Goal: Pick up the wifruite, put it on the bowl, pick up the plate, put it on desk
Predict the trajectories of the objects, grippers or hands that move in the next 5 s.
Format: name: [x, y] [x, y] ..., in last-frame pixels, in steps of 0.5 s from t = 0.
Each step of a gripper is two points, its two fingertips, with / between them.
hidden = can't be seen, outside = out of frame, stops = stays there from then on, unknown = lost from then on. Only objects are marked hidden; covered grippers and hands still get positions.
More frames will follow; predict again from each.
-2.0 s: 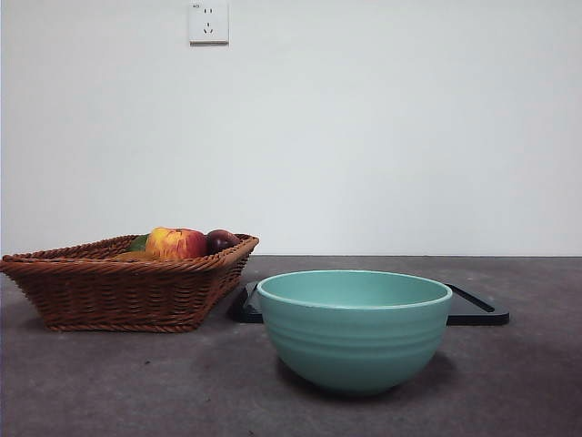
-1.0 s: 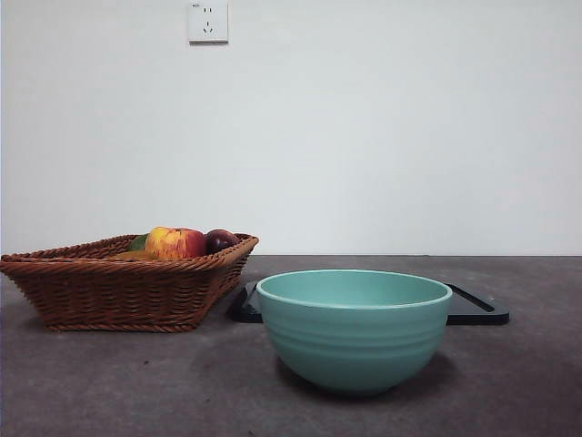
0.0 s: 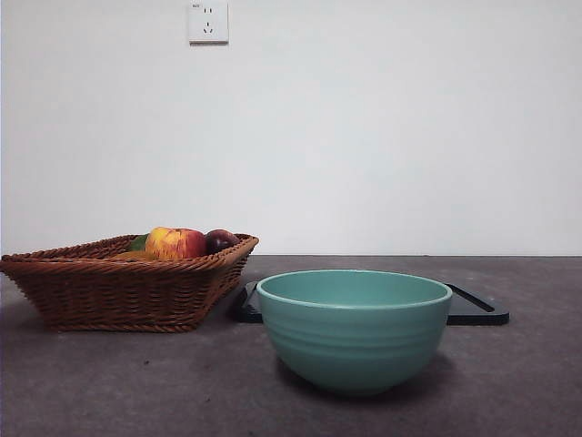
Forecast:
brown kiwifruit: [135, 275] [135, 275] [135, 275] [135, 275] [135, 275] [135, 275] [136, 265] [142, 215] [268, 153] [343, 269] [362, 321]
left gripper: outside outside outside outside [24, 86]/[98, 38] [82, 195]/[156, 184] [104, 265]/[171, 263] [116, 208]/[172, 211] [236, 148]/[301, 140] [314, 262]/[382, 274] [332, 315]/[397, 329]

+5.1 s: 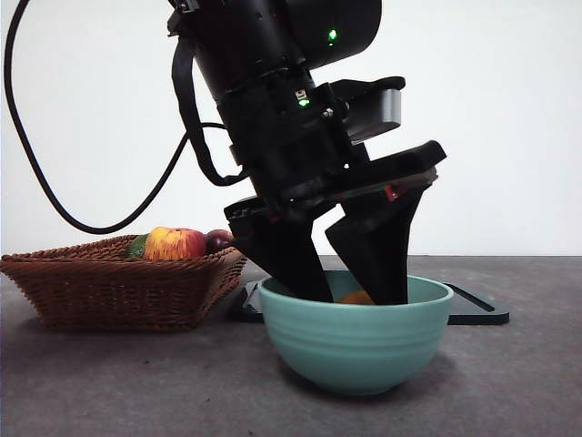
left gripper: [334, 320]/[398, 333] [312, 220]/[381, 213] [213, 53]/[269, 18] [97, 62]/[145, 6] [64, 92]/[91, 0] [64, 92]/[92, 0] [67, 90]/[95, 0] [71, 88]/[99, 0] [75, 86]/[103, 0] stops
right gripper: outside outside outside outside outside outside [460, 163]/[519, 216] [441, 203]/[492, 242] [406, 277]/[443, 289] [402, 300]/[417, 303] [404, 297]/[416, 300]

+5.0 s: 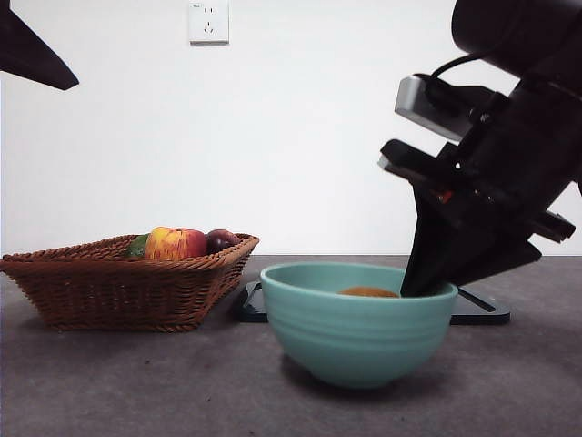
brown kiwifruit: [366, 322] hidden [357, 215] [360, 254] hidden hidden hidden hidden hidden hidden hidden
teal bowl: [357, 322] [331, 232] [347, 214] [350, 253] [353, 270] [356, 275] stops
right gripper: [404, 297]/[416, 300] [378, 205]/[389, 212] [386, 194]/[395, 199] [386, 235]/[395, 239] [389, 252]/[397, 256] [390, 256]/[400, 259] [386, 244]/[409, 250] [401, 184]/[427, 190] [436, 98]/[463, 110] [480, 51]/[507, 75] [521, 53]/[545, 84]

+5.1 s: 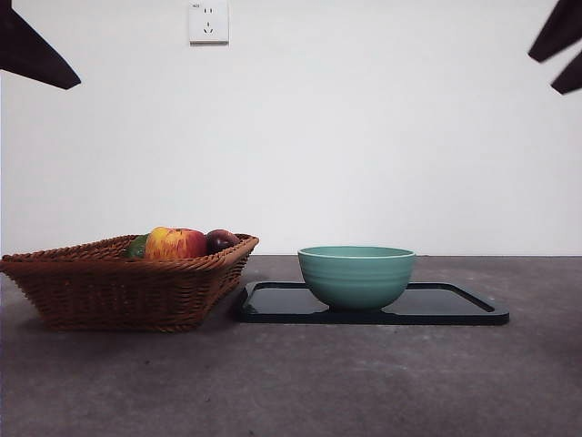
left gripper: [77, 85]/[105, 0] [77, 85]/[105, 0] [92, 76]/[118, 0] [119, 63]/[146, 0] [209, 61]/[246, 15] [306, 137]/[347, 112] [342, 228]/[382, 227] [344, 261]/[382, 264] [342, 269]/[377, 272] [329, 149]/[366, 150] outside
right gripper: [533, 57]/[556, 90] [530, 52]/[553, 85] [530, 52]/[553, 85] [530, 52]/[553, 85] [531, 47]/[554, 81] [537, 21]/[557, 62] outside outside outside outside outside

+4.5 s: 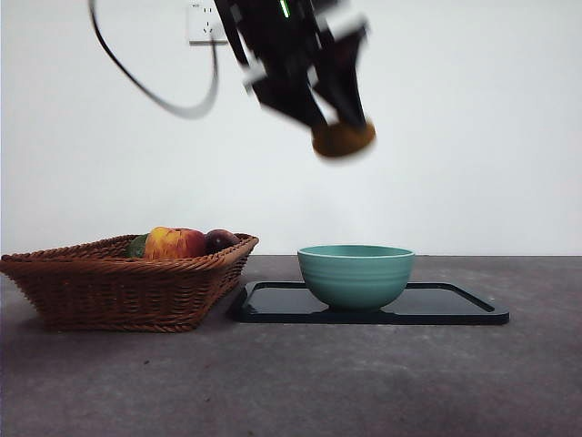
brown kiwifruit: [344, 138] hidden [129, 121] [133, 251] [139, 272] stops
left gripper: [325, 128]/[363, 128] outside [102, 111]/[156, 111] [110, 245]/[161, 247] [109, 269]/[170, 269] [109, 156]/[165, 120] [102, 76]/[155, 13] [84, 79]/[131, 6] stops
right gripper: outside outside outside outside outside outside outside outside [534, 23]/[550, 56] [407, 97]/[447, 113] [386, 216]/[423, 223]

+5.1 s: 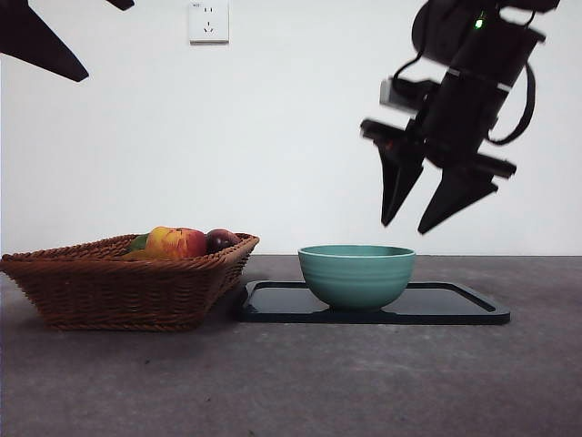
teal bowl: [356, 276] [355, 276] [356, 264] [383, 143] [385, 168] [370, 270] [357, 332] stops
left gripper: [85, 78]/[130, 6] [85, 78]/[130, 6] [85, 78]/[130, 6] [85, 78]/[130, 6] [85, 78]/[130, 6] [85, 78]/[130, 6] [83, 80]/[128, 8] [81, 81]/[126, 9] [81, 81]/[126, 9] [81, 80]/[126, 10] [90, 64]/[114, 28]
right gripper: [385, 225]/[421, 232] [388, 249]/[404, 252] [396, 240]/[403, 242] [430, 111]/[439, 114] [435, 128]/[447, 132] [422, 230]/[434, 232] [407, 269]/[428, 273] [413, 153]/[445, 171] [455, 25]/[482, 64] [487, 5]/[511, 54] [491, 15]/[506, 43]

